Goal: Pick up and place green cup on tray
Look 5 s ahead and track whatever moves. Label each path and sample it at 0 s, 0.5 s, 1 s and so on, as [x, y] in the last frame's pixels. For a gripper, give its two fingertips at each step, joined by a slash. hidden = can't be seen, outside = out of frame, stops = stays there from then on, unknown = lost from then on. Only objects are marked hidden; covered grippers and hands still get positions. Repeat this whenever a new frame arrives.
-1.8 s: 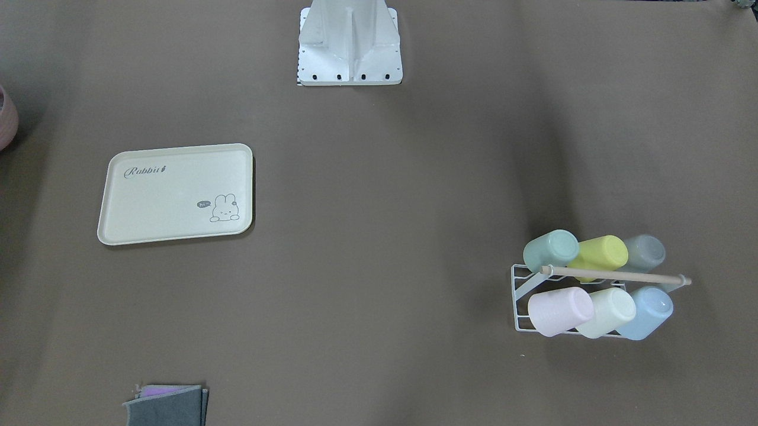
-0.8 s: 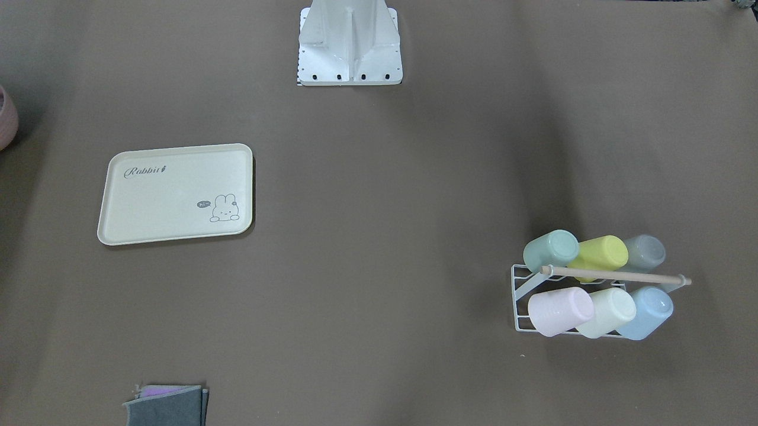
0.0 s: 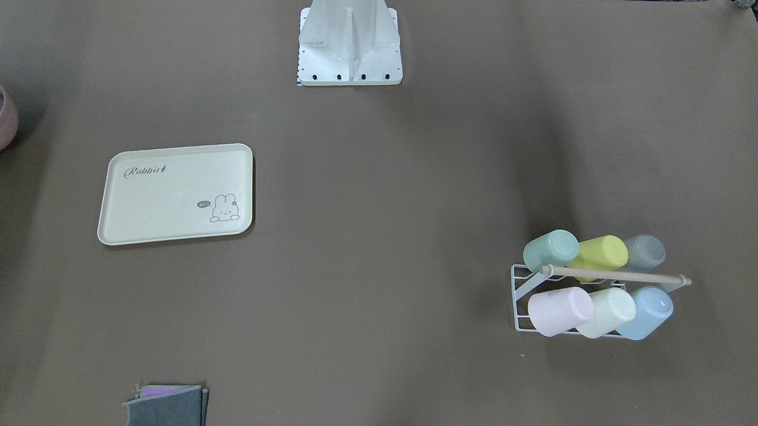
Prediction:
robot's left gripper: outside outside outside outside outside outside [716, 147]/[675, 163] [600, 158]/[554, 170] [546, 168]/[494, 159] [510, 187]/[480, 165] [517, 208]/[528, 189]
robot's right gripper: outside outside outside outside outside outside outside [9, 195]/outside [70, 207]/[26, 213] [101, 211]/[64, 216] [112, 207]/[78, 212]

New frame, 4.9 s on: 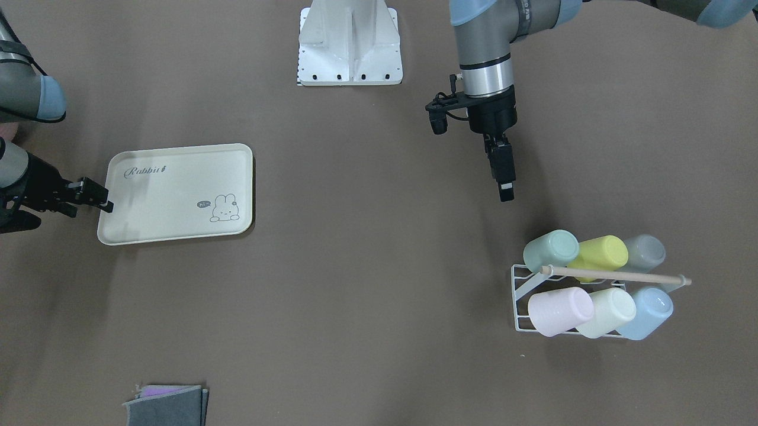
cream rabbit tray: [176, 194] [176, 194] [176, 194] [176, 194] [176, 194] [176, 194] [178, 194] [186, 193] [209, 198] [231, 203] [254, 208]
robot's left gripper: [510, 204]/[511, 183] [539, 218]/[566, 199] [528, 217]/[561, 200] [524, 221]/[560, 204] [527, 232]/[562, 214] [518, 238]/[554, 220] [525, 246]/[562, 227] [532, 251]/[568, 231] [535, 258]/[571, 237] [536, 266]/[572, 245] [540, 268]/[574, 248]
robot's right gripper: [109, 209]/[75, 214] [114, 205]/[80, 210] [108, 201]/[79, 206] [107, 202]/[84, 206] [112, 203]/[90, 207] [115, 204]/[97, 207] [113, 205]/[102, 207] [110, 205]/[108, 205] [113, 206]/[112, 206] [137, 213]/[136, 214] [179, 215]/[177, 215]

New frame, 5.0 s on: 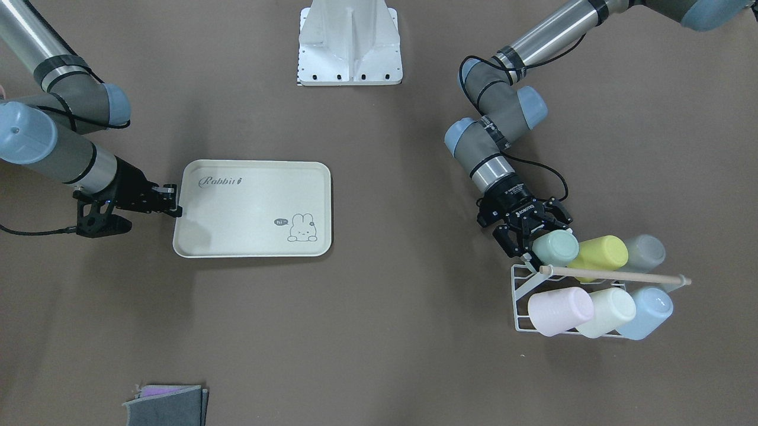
cream rabbit tray: [253, 208] [292, 213] [321, 210] [345, 203] [368, 195] [368, 198] stops
green cup: [552, 251] [562, 254] [566, 250] [567, 241] [567, 232] [536, 224] [495, 216] [434, 206] [381, 195] [361, 181] [356, 179]
robot's left gripper: [540, 268]/[574, 248] [557, 272]/[583, 255] [560, 269]/[587, 252] [560, 258]/[588, 242] [557, 243]/[587, 231] [526, 230]/[553, 227] [481, 229]/[491, 230] [433, 228]/[424, 220] [379, 213]/[362, 194] [361, 200]/[346, 176] [353, 197]/[339, 171]
robot's right gripper: [178, 215]/[177, 215] [226, 216]/[225, 216] [272, 202]/[271, 202] [301, 194]/[300, 194] [299, 200]/[298, 201] [295, 206]/[294, 206] [294, 207]/[291, 207] [294, 211]/[264, 215] [241, 227]/[201, 231] [165, 235]/[117, 243] [48, 222]/outside

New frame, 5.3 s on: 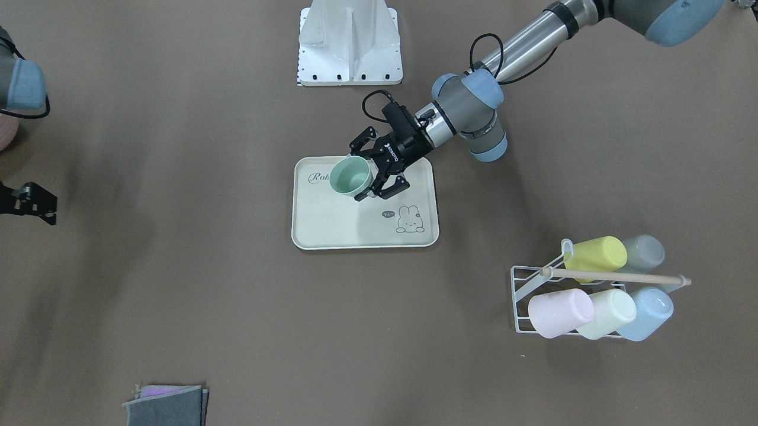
robot's left gripper: [357, 201]/[342, 176] [357, 206]/[342, 181] [357, 207]/[341, 181] [360, 208]/[342, 179] [362, 209]/[341, 175] [343, 202]/[316, 166] [358, 236]/[314, 204] [573, 293]/[510, 267] outside/[699, 282] outside outside

